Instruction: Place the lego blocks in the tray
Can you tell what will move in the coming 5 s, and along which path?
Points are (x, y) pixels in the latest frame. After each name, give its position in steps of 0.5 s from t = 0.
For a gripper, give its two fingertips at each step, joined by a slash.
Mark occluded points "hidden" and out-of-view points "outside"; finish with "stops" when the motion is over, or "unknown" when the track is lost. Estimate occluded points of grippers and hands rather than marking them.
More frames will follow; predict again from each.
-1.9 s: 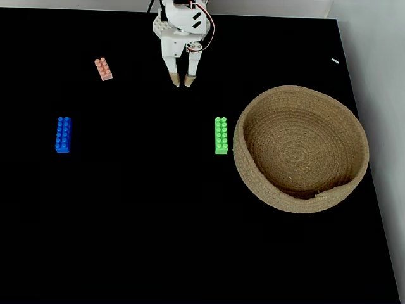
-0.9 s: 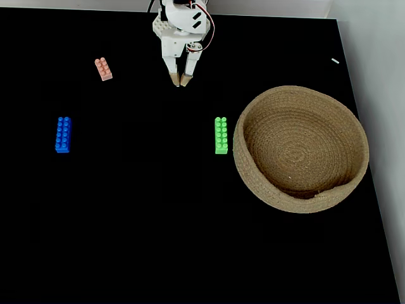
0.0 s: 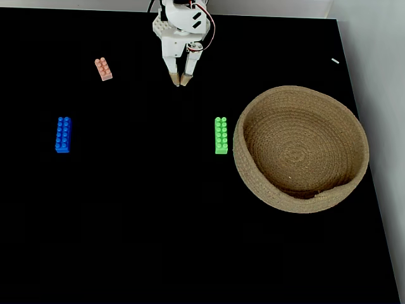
pink lego block: (104, 69) (104, 69) (104, 69) (104, 69) (104, 69) (104, 70) (103, 76) (102, 82) (188, 106) (271, 112) (302, 149)
white robot gripper: (178, 85)/(183, 85) (174, 89)/(184, 90) (136, 65)/(171, 71) (103, 44)/(141, 45) (94, 62)/(128, 56) (90, 70)/(122, 64) (92, 79)/(116, 77) (94, 87)/(111, 90) (178, 110)/(199, 111) (261, 117)/(283, 115) (243, 116)/(296, 101)

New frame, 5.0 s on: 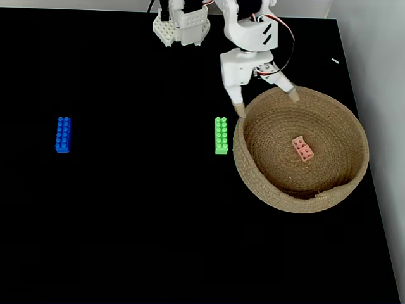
green lego block: (221, 136) (221, 136) (221, 136) (221, 136) (221, 136) (221, 136) (221, 136) (220, 137) (198, 131) (238, 119) (287, 148)
white robot gripper: (243, 116)/(296, 101) (172, 105)/(216, 103) (182, 115)/(222, 112) (189, 121)/(227, 118) (193, 126)/(230, 122) (196, 129)/(232, 126) (199, 133)/(233, 130) (206, 137)/(230, 136) (189, 132)/(208, 134) (227, 123)/(249, 121) (280, 117)/(318, 102)

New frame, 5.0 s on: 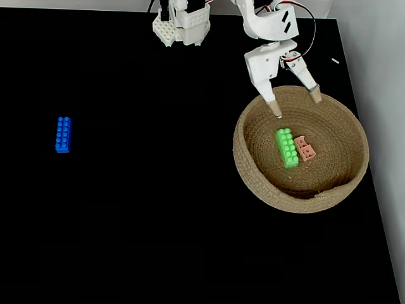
green lego block: (287, 148) (296, 165) stops
blue lego block: (63, 134) (63, 134) (63, 134) (63, 134) (63, 134) (52, 139) (65, 148) (157, 143) (237, 125) (274, 110) (293, 119)
white robot gripper: (280, 117)/(318, 102) (181, 110)/(225, 106) (130, 116)/(171, 115) (79, 123)/(118, 123) (44, 129)/(81, 131) (40, 136)/(62, 141) (57, 144)/(74, 151) (148, 141)/(167, 144) (231, 120)/(258, 116) (241, 105)/(281, 94) (181, 104)/(211, 104)

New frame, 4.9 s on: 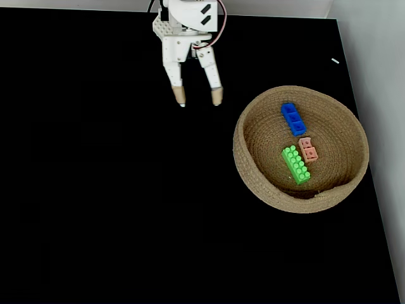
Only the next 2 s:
white robot gripper: (183, 105)/(216, 105) (176, 101)/(192, 100) (173, 93)/(178, 93) (176, 86)/(182, 86) (176, 85)/(183, 86)

